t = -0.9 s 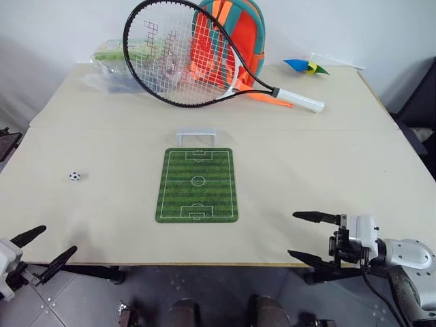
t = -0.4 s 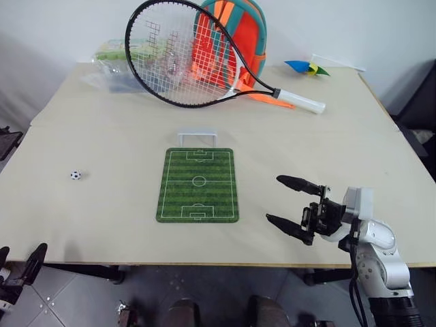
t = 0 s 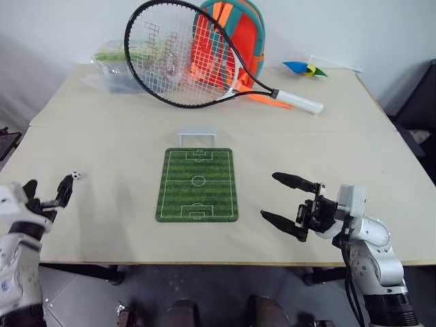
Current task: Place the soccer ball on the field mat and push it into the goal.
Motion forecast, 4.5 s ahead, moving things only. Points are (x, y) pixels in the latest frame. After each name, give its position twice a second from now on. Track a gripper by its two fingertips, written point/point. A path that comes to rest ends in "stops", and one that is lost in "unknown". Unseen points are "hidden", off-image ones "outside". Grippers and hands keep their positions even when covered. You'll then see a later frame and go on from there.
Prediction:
small black and white soccer ball: (75, 176) (69, 177) (104, 153) (191, 214) (198, 210) (199, 209) (198, 205) (198, 204) (195, 186) (191, 156)
left gripper: (35, 181)/(71, 176) (64, 174)/(91, 171) (107, 145)/(117, 150) (200, 208)/(201, 221) (206, 204)/(207, 216) (206, 198)/(208, 214) (179, 201)/(182, 218) (182, 229)/(183, 236) (192, 201)/(193, 207) (190, 161)/(192, 166)
right gripper: (272, 175)/(260, 211) (272, 178)/(258, 212) (274, 178)/(259, 213) (286, 208)/(285, 248) (285, 211)/(281, 250) (283, 209)/(279, 248) (278, 210)/(274, 248) (281, 207)/(276, 246) (285, 200)/(276, 237) (290, 189)/(275, 221)

